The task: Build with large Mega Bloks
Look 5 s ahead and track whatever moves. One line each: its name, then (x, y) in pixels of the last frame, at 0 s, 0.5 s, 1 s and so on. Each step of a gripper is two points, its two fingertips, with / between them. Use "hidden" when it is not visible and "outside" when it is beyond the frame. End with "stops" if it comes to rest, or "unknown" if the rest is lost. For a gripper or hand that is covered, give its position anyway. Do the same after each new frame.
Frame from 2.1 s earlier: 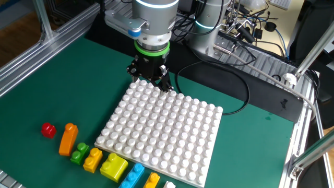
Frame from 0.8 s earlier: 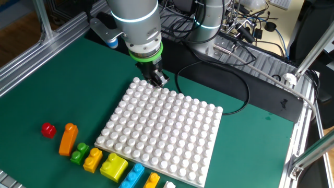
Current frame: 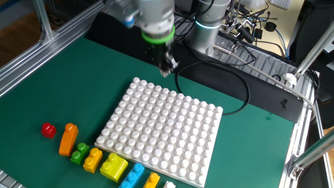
gripper: (165, 75)/(165, 75) (144, 59)/(144, 59) (143, 58)/(143, 58) (145, 60)/(145, 60) (144, 61)/(144, 61) (145, 60)/(145, 60) stops

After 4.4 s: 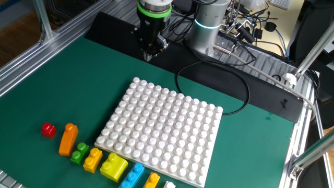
gripper: (148, 59)/(148, 59) (147, 59)/(147, 59) (148, 59)/(148, 59) (148, 59)/(148, 59) (147, 60)/(147, 60) (147, 60)/(147, 60) (148, 59)/(148, 59) (148, 61)/(147, 59) (144, 69)/(136, 62) (117, 80)/(109, 73) (95, 87)/(85, 80)

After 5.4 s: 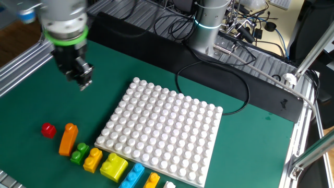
gripper: (77, 91)/(67, 84) (64, 100)/(54, 94) (55, 105)/(44, 99) (52, 111)/(42, 107) (55, 117)/(44, 112) (51, 118)/(41, 113) (54, 116)/(43, 112) (53, 116)/(42, 111) (50, 115)/(39, 111) (53, 113)/(42, 108) (49, 116)/(38, 111)

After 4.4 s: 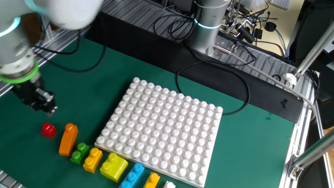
small red block: (49, 131) (49, 131) (49, 131) (49, 131) (49, 131) (49, 131) (49, 131) (49, 131) (49, 131) (47, 127) (49, 121)
gripper: (50, 114)/(39, 110) (50, 115)/(39, 111) (53, 113)/(42, 108) (51, 119)/(40, 115) (51, 126)/(40, 122) (50, 132)/(39, 128) (51, 133)/(41, 130) (53, 135)/(42, 131) (52, 134)/(43, 131) (50, 130)/(43, 128) (50, 122)/(43, 120)

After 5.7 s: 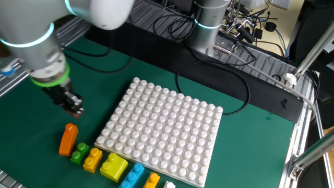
small red block: (75, 111) (96, 109) (106, 116) (108, 120) (108, 122) (108, 123) (109, 125) stops
gripper: (80, 114)/(73, 110) (100, 114)/(94, 109) (106, 123)/(101, 118) (109, 127)/(103, 122) (109, 127)/(103, 124) (110, 128)/(103, 125) (110, 130)/(103, 127) (111, 130)/(104, 127) (114, 131)/(101, 124) (113, 126)/(98, 118) (96, 133)/(81, 126)

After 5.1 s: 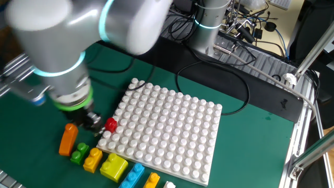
orange sloped block: (68, 139) (68, 139) (68, 139) (68, 139) (68, 139) (68, 139) (67, 139) (65, 137) (73, 134) (86, 129) (97, 125)
gripper: (92, 135)/(77, 128) (84, 137)/(68, 131) (77, 142)/(61, 137) (77, 140)/(61, 135) (78, 141)/(57, 135) (77, 142)/(61, 137) (72, 140)/(64, 138) (71, 138)/(64, 135) (76, 134)/(69, 131) (87, 131)/(80, 126) (111, 125)/(104, 120)

